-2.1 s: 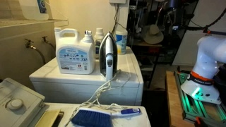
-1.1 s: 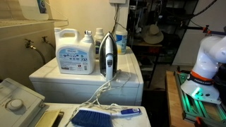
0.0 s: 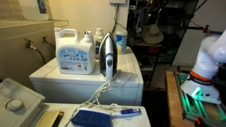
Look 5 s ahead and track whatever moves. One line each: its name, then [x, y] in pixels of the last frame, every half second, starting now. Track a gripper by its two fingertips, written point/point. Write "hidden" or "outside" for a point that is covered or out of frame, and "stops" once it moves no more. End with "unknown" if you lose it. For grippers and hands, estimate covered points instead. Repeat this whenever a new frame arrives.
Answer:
gripper: [147, 23]/[148, 21] [145, 24]/[146, 21] [139, 26]/[139, 22] [132, 29]/[132, 24] [128, 29]/[127, 25] [125, 31]/[124, 26] [123, 31]/[123, 26] [123, 30]/[122, 25] [123, 27]/[123, 20] [122, 23]/[123, 15] [119, 21]/[121, 12]

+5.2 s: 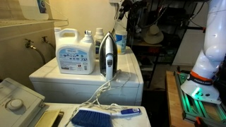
gripper: [118, 22]/[120, 13] [121, 17]/[123, 9] [130, 8]/[129, 3] [133, 10]/[131, 7] [130, 23]/[129, 18] [126, 31]/[125, 25] [123, 32]/[123, 25] [123, 28]/[123, 21] [120, 25]/[122, 17] [117, 25]/[119, 16] [117, 29]/[119, 22]

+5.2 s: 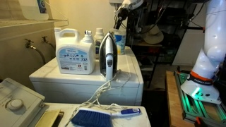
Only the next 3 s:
gripper: [117, 31]/[119, 24] [118, 34]/[120, 27] [118, 34]/[120, 28] [117, 30]/[120, 24] [119, 24]/[121, 18] [126, 13]/[126, 9] [133, 10]/[131, 7]

